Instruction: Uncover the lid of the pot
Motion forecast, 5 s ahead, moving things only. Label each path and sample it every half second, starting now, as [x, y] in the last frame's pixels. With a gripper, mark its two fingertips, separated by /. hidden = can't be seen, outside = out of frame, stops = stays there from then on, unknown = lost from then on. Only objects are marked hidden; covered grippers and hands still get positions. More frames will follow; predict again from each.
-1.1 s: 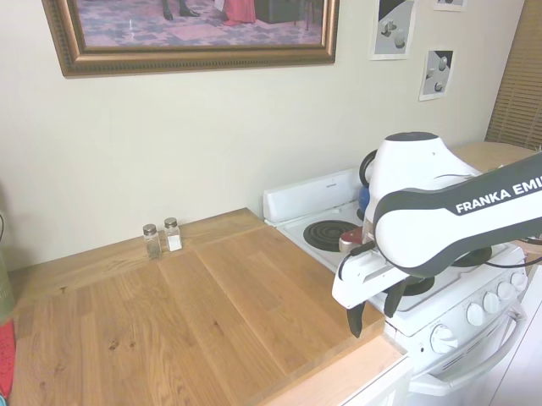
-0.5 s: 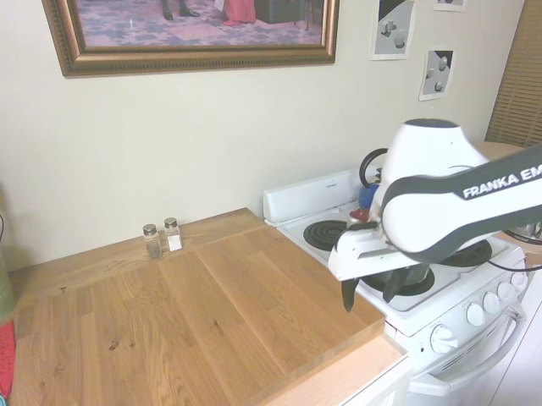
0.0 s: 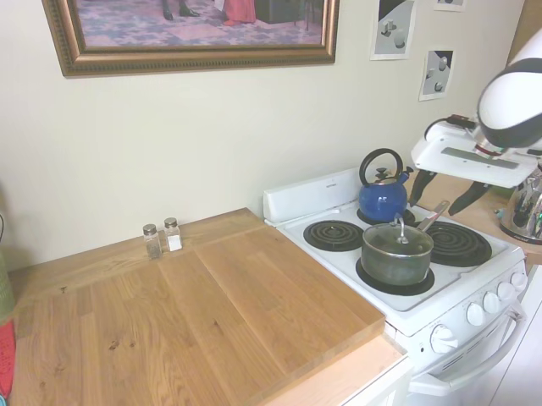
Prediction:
glass pot lid: [397, 239] [397, 239] [397, 239] [397, 239] [398, 237] [395, 223] [352, 240] [301, 271] [293, 284] stops
robot gripper: [412, 206]/[451, 214] [401, 216]/[432, 220] [391, 226]/[414, 227] [392, 227]/[403, 226] [395, 225]/[402, 225] [393, 210]/[402, 209] [350, 228]/[357, 226] [298, 261]/[304, 259] [290, 274]/[297, 271] [287, 274]/[295, 271] [285, 275]/[298, 269]

